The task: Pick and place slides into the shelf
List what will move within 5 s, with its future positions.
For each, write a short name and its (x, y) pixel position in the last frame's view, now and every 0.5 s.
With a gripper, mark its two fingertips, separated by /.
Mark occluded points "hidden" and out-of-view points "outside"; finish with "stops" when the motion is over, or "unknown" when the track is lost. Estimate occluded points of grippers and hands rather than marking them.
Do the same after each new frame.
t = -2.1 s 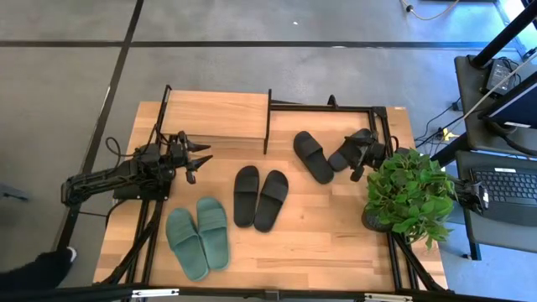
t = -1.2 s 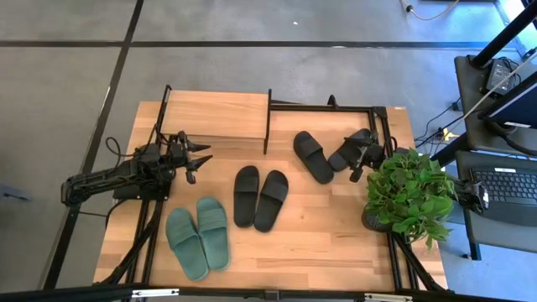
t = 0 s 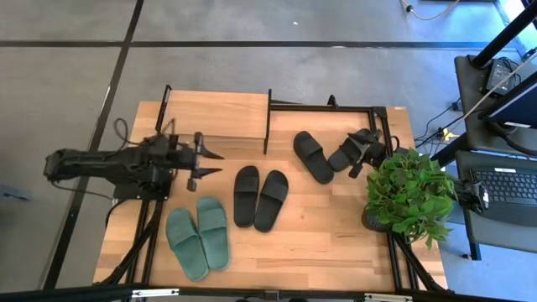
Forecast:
left gripper: (224, 159)/(222, 169) (241, 169)/(237, 180) (242, 168)/(237, 182) (244, 162)/(238, 182) (242, 172)/(237, 192) (242, 186)/(237, 205) (242, 189)/(237, 206) (240, 190)/(237, 205) (239, 192)/(237, 201) (239, 194)/(238, 197) (240, 193)/(239, 196)

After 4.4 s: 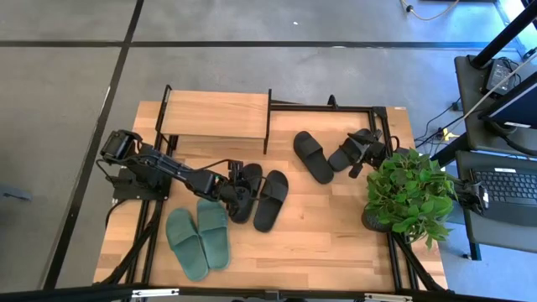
black slide sandal: (246, 194) (246, 193) (239, 182) (223, 156) (207, 130) (196, 118) (191, 115) stops
left gripper: (239, 194)/(238, 197) (240, 193)/(239, 196) (233, 182)/(233, 185) (217, 156)/(217, 160) (201, 131)/(201, 134) (189, 120)/(190, 123) (185, 116)/(186, 120) (184, 115)/(185, 119) (184, 115)/(185, 120) (184, 115)/(185, 122) (184, 112)/(187, 124)

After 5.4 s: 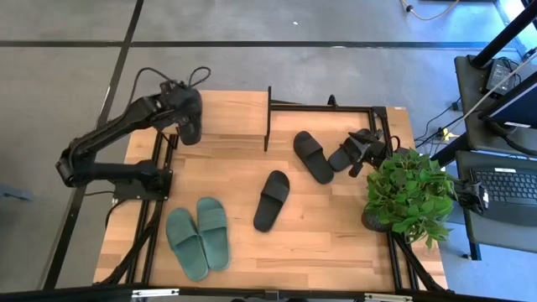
black slide sandal: (190, 117) (191, 117) (191, 116) (191, 116) (189, 116) (186, 116) (180, 116) (176, 116) stops
left gripper: (187, 112)/(191, 124) (207, 115)/(211, 124) (206, 118)/(209, 124) (204, 120)/(206, 124) (201, 122)/(202, 125) (197, 122)/(198, 125) (191, 121)/(192, 125) (187, 121)/(189, 124) (185, 121)/(187, 124) (186, 119)/(188, 122) (189, 125)/(190, 128)

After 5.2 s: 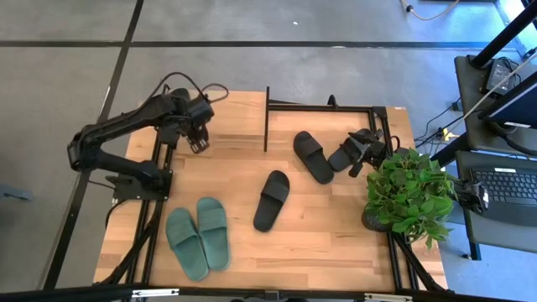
black slide sandal: (271, 200) (271, 200) (271, 200) (271, 200) (271, 200) (271, 200) (273, 197) (273, 197) (269, 199) (256, 196) (231, 161)
left gripper: (190, 129)/(191, 133) (192, 152)/(193, 155) (219, 179)/(219, 183) (244, 192)/(241, 201) (260, 198)/(255, 211) (266, 195)/(260, 209) (267, 195)/(264, 200) (266, 195)/(264, 199) (263, 196)/(262, 200) (251, 192)/(249, 195) (225, 159)/(224, 163)

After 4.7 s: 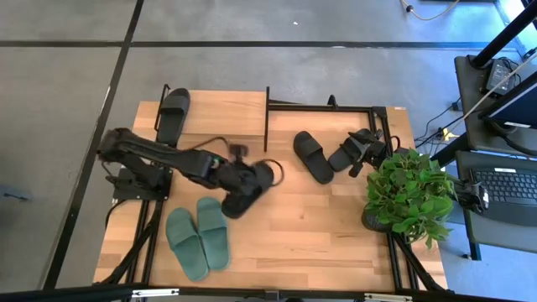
black slide sandal: (248, 190) (221, 142) (211, 136) (209, 128) (207, 122) (205, 118) stops
left gripper: (243, 185)/(241, 189) (213, 142)/(212, 145) (205, 134)/(204, 138) (203, 127)/(203, 130) (200, 121)/(200, 124) (199, 117)/(199, 121) (199, 116)/(200, 121) (198, 115)/(200, 122) (196, 114)/(200, 123) (195, 113)/(200, 124) (205, 118)/(211, 128)

